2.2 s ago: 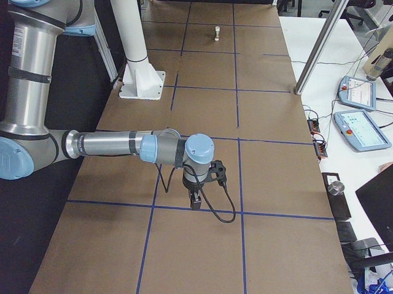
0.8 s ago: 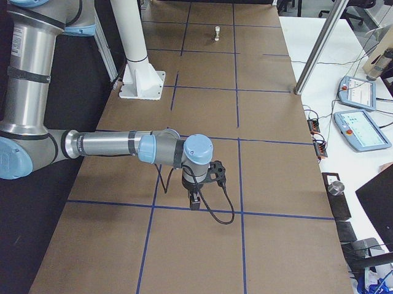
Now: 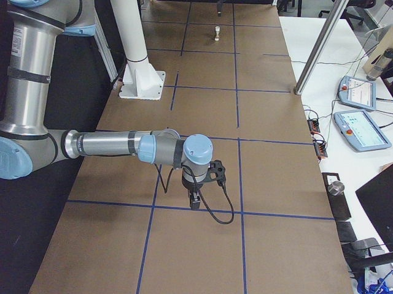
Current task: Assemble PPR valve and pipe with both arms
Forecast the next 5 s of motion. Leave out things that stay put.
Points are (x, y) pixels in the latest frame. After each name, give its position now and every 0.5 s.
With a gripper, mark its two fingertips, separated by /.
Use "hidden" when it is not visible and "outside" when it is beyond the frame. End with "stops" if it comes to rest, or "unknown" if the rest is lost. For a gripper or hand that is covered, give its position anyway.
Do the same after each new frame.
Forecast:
white PPR valve with brass middle: (217, 33) (217, 33) (217, 33) (217, 33) (217, 33) (217, 33) (218, 37) (220, 40) (220, 47) (217, 60) (214, 73)
robot's left gripper: (218, 13)/(217, 18) (217, 23)/(216, 29) (216, 26)/(215, 32) (215, 28)/(214, 33) (215, 28)/(214, 33) (215, 30)/(214, 33) (215, 29)/(215, 31) (219, 29)/(219, 31) (218, 45)/(217, 47) (214, 63)/(214, 66) (210, 75)/(209, 78)

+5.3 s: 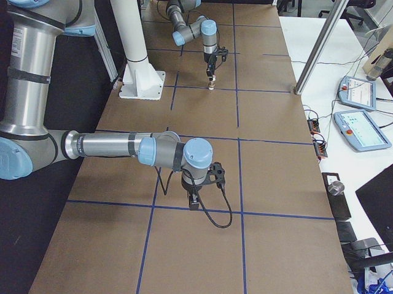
robot's left gripper: (212, 78)/(210, 81) (212, 77)/(210, 82) (212, 74)/(209, 81) (217, 62)/(214, 70) (224, 39)/(220, 46) (225, 10)/(220, 16) outside stops
robot's right gripper: (188, 184)/(192, 205) (188, 184)/(191, 205) (188, 184)/(192, 205) (190, 181)/(194, 203) (196, 170)/(201, 191) (211, 151)/(216, 170) (212, 137)/(215, 155) (205, 137)/(208, 153) (201, 151)/(206, 166) (200, 157)/(205, 172) (202, 158)/(207, 173)

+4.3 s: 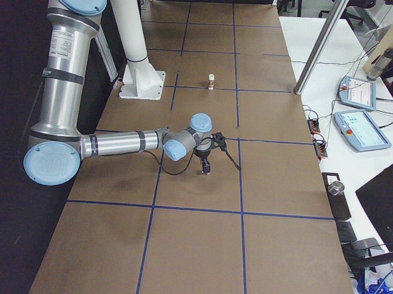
small chrome pipe fitting: (206, 170) (206, 170) (206, 170) (206, 170) (206, 170) (208, 167) (211, 162) (212, 132) (213, 102) (212, 79) (210, 73)
robot's right gripper: (200, 156)/(205, 171) (201, 158)/(206, 173) (203, 159)/(208, 173) (203, 160)/(208, 174) (203, 161)/(208, 174) (206, 166)/(208, 171) (211, 159)/(212, 163) (220, 133)/(221, 137) (220, 95)/(220, 98) (212, 72)/(212, 75) (208, 67)/(208, 70)

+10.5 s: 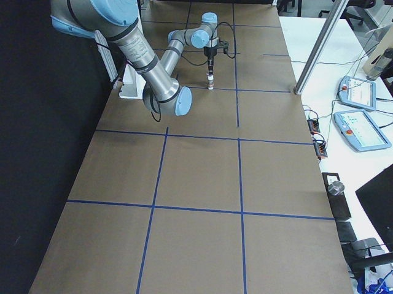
robot's right gripper: (211, 72)/(211, 74) (211, 70)/(211, 75) (212, 67)/(212, 75) (223, 64)/(223, 74) (236, 83)/(240, 94) (233, 117)/(241, 130) (216, 160)/(226, 177) (190, 189)/(195, 210) (187, 191)/(191, 212) stops

